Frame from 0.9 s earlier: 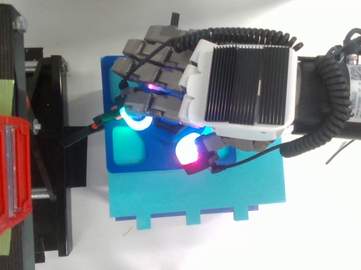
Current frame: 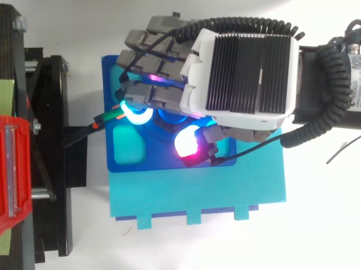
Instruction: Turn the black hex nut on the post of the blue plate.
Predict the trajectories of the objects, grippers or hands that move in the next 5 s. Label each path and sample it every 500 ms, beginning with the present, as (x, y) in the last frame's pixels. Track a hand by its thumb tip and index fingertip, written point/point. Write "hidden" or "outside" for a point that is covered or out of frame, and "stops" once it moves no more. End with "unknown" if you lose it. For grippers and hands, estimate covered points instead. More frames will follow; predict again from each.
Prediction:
five-fingered robot hand: (184, 141)/(139, 115) (184, 140)/(139, 113) (183, 141)/(139, 113) (179, 155)/(138, 115) (233, 179)/(177, 114) (324, 206)/(244, 111) (354, 201)/(268, 107) (342, 175)/(263, 104) (339, 161)/(259, 100) (342, 156)/(256, 96) (342, 155)/(255, 96)

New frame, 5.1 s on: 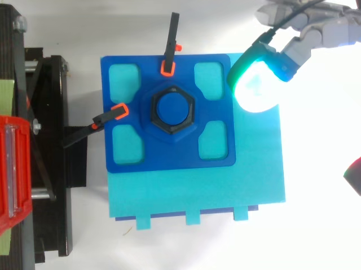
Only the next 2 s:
five-fingered robot hand: (342, 155)/(255, 96) (342, 157)/(251, 94) (342, 159)/(248, 93) stops

